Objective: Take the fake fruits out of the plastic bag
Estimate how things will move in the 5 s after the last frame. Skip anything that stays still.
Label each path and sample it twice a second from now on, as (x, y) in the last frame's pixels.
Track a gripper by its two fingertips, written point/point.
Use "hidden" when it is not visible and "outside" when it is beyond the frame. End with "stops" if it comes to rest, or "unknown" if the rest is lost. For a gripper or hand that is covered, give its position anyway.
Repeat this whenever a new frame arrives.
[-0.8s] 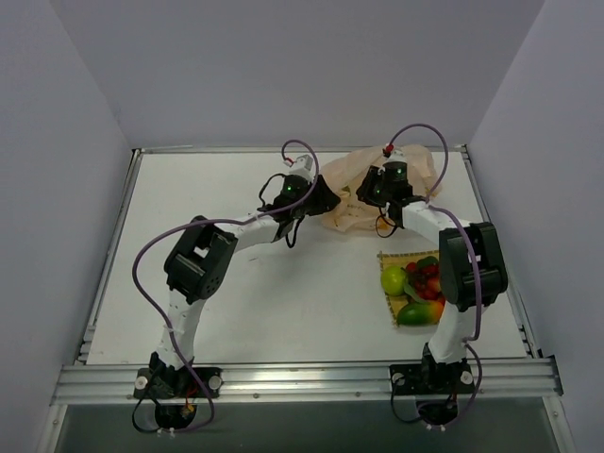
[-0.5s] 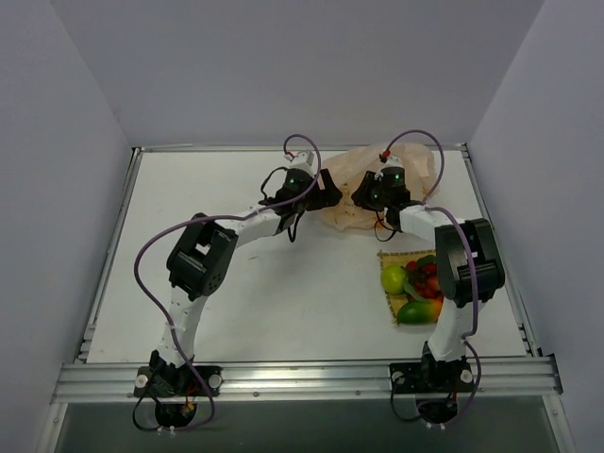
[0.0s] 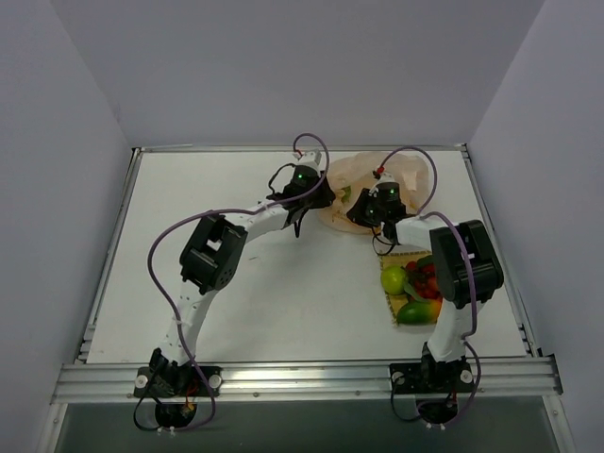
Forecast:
translucent peach plastic bag: (375, 190) (370, 188) (366, 179) (361, 177) (365, 174) (382, 169) (395, 172) (400, 171) stops
round bumpy green fruit: (350, 195) (347, 193) (343, 189) hidden hidden (361, 188) (398, 219) (418, 269) (416, 280) (413, 286) (413, 286)
robot's left gripper: (332, 195)/(335, 195) (328, 198)/(328, 198) (328, 195)/(328, 195) (320, 197)/(320, 197) (320, 196)/(320, 196) (344, 178)/(344, 178) (348, 185)/(351, 184) (355, 184)/(360, 184) (356, 182)/(361, 182) (357, 182)/(362, 181) (355, 183)/(371, 181)
robot's right gripper: (347, 214)/(348, 214) (345, 192)/(359, 195) (331, 181)/(350, 181) (319, 183)/(333, 184) (334, 188)/(345, 189) (351, 193)/(364, 194) (403, 245)/(417, 252) (409, 275)/(421, 287) (410, 289)/(423, 304) (410, 275)/(432, 297) (431, 241)/(437, 246)

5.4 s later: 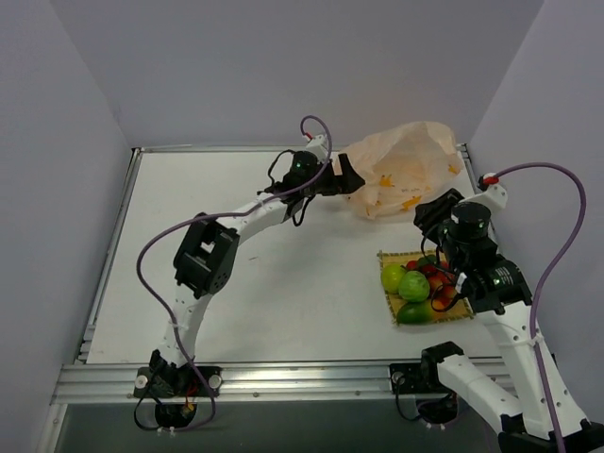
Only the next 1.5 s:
robot's left gripper: (343, 181)/(365, 181) (285, 179)/(317, 179) (221, 201)/(259, 203) unknown
robot's right gripper: (419, 208)/(424, 212) (441, 205)/(449, 208) (449, 203)/(483, 219) unknown

